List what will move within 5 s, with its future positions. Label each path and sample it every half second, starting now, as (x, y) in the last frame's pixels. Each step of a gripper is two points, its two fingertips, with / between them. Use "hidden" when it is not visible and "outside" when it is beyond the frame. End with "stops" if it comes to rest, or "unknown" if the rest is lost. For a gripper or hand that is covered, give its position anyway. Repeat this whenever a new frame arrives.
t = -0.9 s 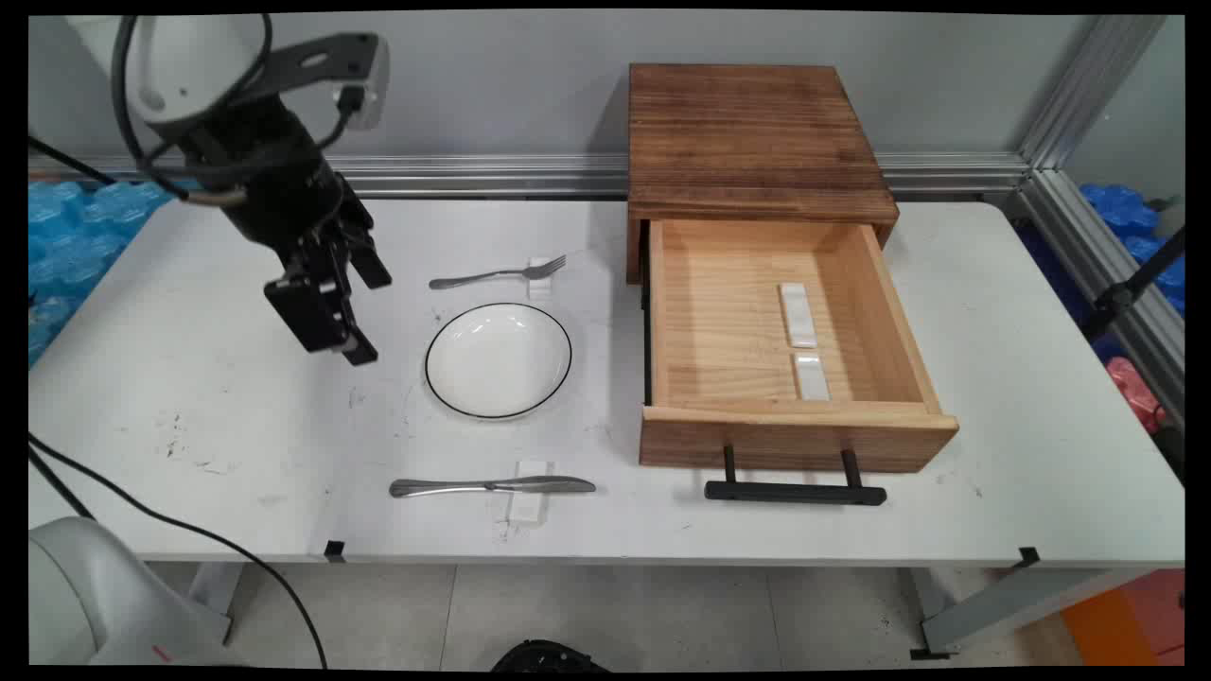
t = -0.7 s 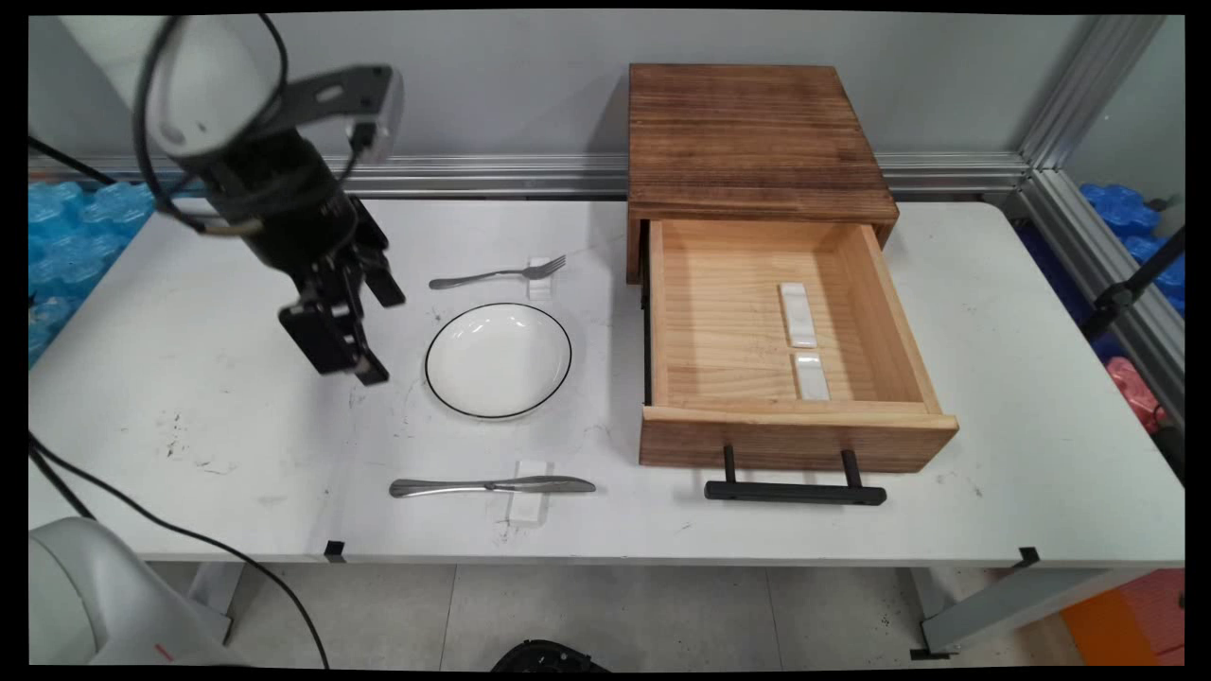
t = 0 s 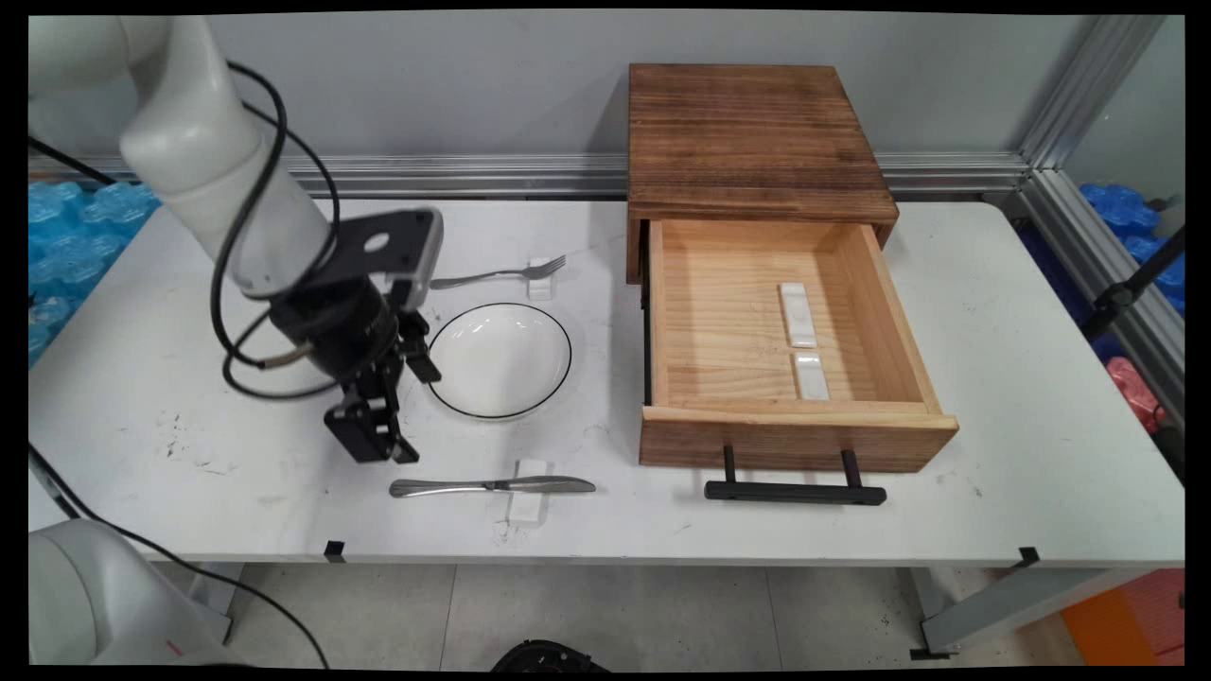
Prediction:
silver table knife: (492, 486) (492, 486) (492, 486) (492, 486) (491, 486) (491, 485) (491, 483) (495, 471) (495, 455) (489, 428) (485, 391)
robot gripper: (409, 458)/(433, 378) (421, 490)/(442, 409) (437, 511)/(454, 431) (453, 518)/(468, 438) (458, 509)/(469, 453) (462, 499)/(468, 468) (466, 488)/(467, 479) (467, 476)/(469, 467) (465, 461)/(467, 451) (458, 433)/(462, 423) (452, 394)/(457, 383)

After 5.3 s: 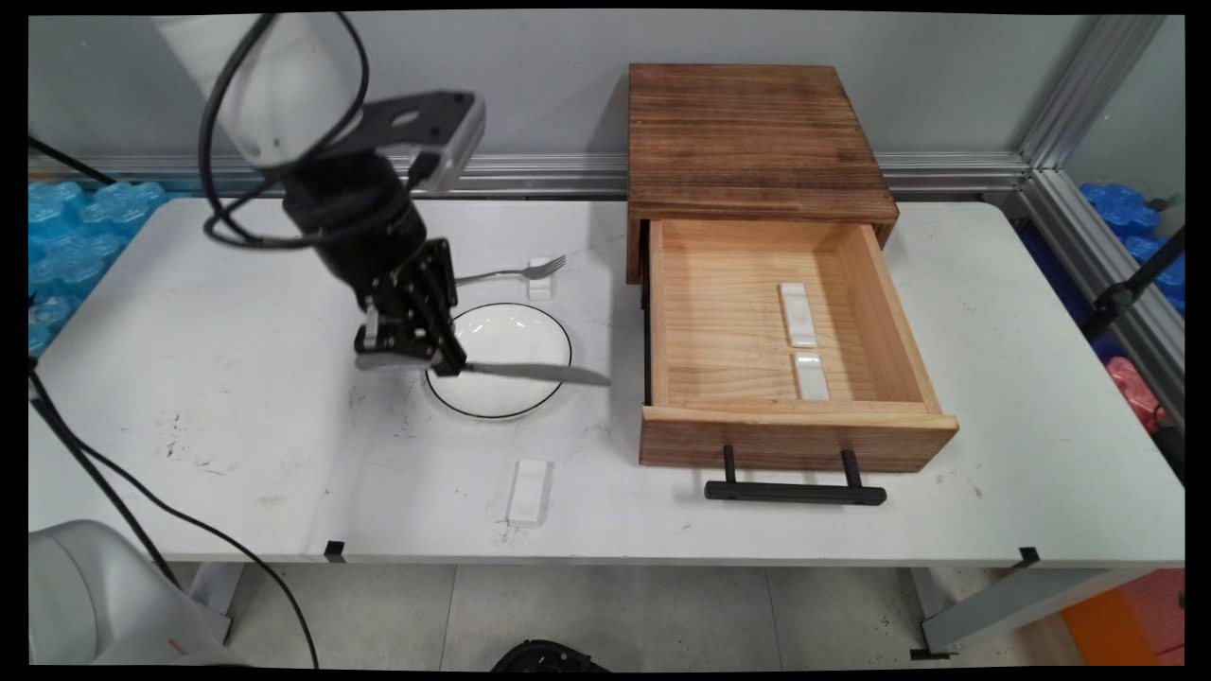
silver table knife: (482, 371) (542, 319) (625, 295) (704, 308) (767, 325) (792, 332) (793, 348) (783, 362) (778, 373) (781, 380) (780, 384)
robot gripper: (448, 373)/(454, 361) (511, 325)/(514, 314) (589, 302)/(593, 291) (672, 316)/(673, 305) (737, 332)/(737, 323) (761, 340)/(761, 330) (763, 355)/(763, 344) (753, 368)/(753, 356) (750, 379)/(750, 369) (752, 385)/(752, 375) (755, 392)/(753, 368)

